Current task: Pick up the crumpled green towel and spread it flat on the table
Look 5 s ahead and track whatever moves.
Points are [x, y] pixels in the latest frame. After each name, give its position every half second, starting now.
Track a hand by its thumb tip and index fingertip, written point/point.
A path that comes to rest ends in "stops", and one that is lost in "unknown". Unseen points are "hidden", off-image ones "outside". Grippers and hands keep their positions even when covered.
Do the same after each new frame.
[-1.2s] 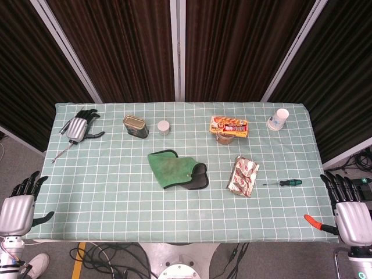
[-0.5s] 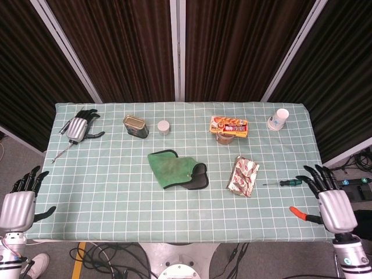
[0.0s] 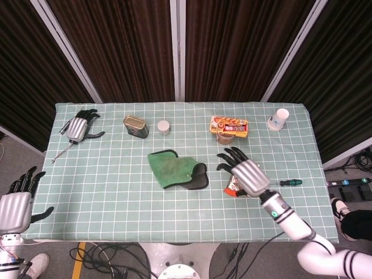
green towel: [177, 171] [177, 171] [177, 171] [176, 169] [171, 160] [162, 158] [158, 159] [158, 157] [159, 156] [159, 151] [155, 142]
left robot hand: [53, 208]/[45, 173] [50, 208]/[40, 173] [53, 206]/[44, 171] [74, 191]/[69, 160] [112, 170]/[108, 147] [133, 163]/[127, 143] [135, 163]/[130, 146] [134, 164]/[130, 156] [129, 166]/[128, 160] [119, 159]/[117, 154] [110, 145]/[107, 139]
right robot hand: [224, 189]/[217, 169] [198, 176]/[189, 160] [192, 174]/[186, 166] [176, 153]/[171, 148] [157, 143]/[153, 138] [143, 139]/[139, 133] [140, 140]/[136, 133] [142, 140]/[138, 134] [146, 140]/[141, 133] [157, 138]/[153, 132] [170, 134]/[165, 127]

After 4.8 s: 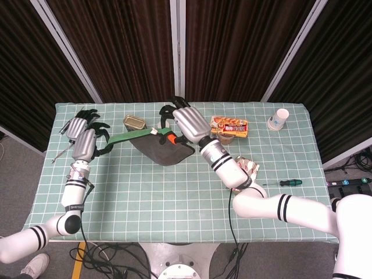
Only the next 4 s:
green towel: [156, 145] [153, 137] [148, 161] [153, 173] [156, 181] [159, 188] [161, 190] stops
left robot hand: [110, 149]/[109, 142] [108, 139]/[105, 134] [118, 172]/[117, 164] [120, 194]/[123, 184] [121, 207]/[127, 196] [120, 220]/[131, 193] [121, 216]/[131, 186] [119, 208]/[126, 177] [90, 188]/[90, 155]
right robot hand: [169, 135]/[163, 128] [173, 132]/[169, 126] [176, 170]/[168, 166] [182, 190]/[174, 188] [185, 205]/[177, 203] [189, 213]/[180, 211] [191, 219]/[182, 214] [189, 234]/[176, 202] [238, 193]/[228, 162]

